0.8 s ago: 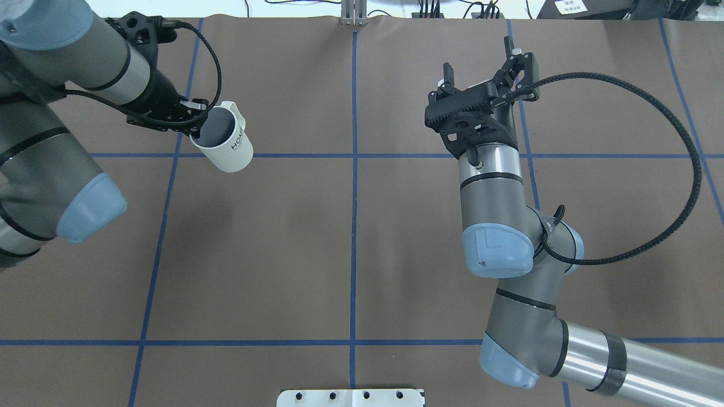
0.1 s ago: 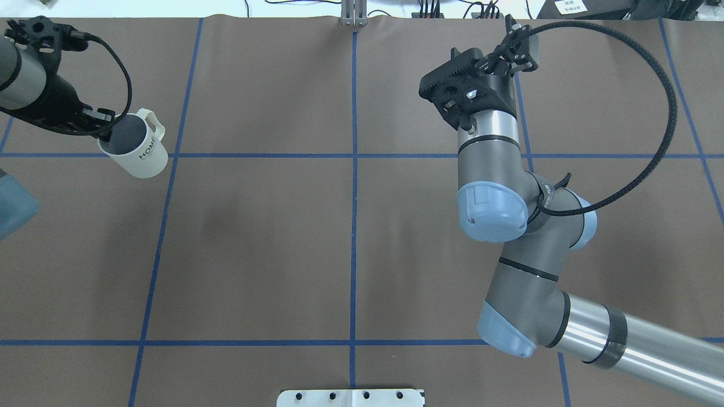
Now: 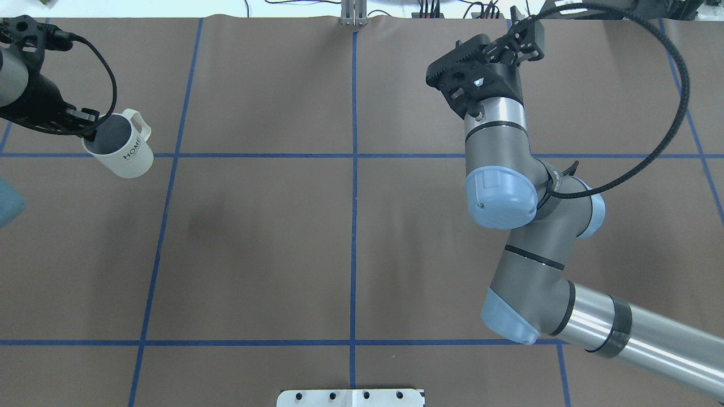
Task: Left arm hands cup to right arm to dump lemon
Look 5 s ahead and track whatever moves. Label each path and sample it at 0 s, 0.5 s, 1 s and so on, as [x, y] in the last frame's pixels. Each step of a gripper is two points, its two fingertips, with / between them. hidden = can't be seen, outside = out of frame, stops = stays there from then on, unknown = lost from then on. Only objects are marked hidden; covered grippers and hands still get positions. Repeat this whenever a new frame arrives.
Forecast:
white HOME mug: [121, 145] [86, 161] [60, 176] [55, 186] [54, 194] stops
robot's left gripper: [91, 137]/[93, 137] [45, 152]/[46, 153] [28, 171]/[29, 171] [27, 182]/[28, 182] [28, 184]/[30, 185] [14, 180]/[42, 185] outside/[2, 166] outside outside outside outside
robot's right gripper: [463, 43]/[513, 11] [492, 10]/outside outside outside [629, 0]/outside [685, 4]/outside outside outside outside outside outside

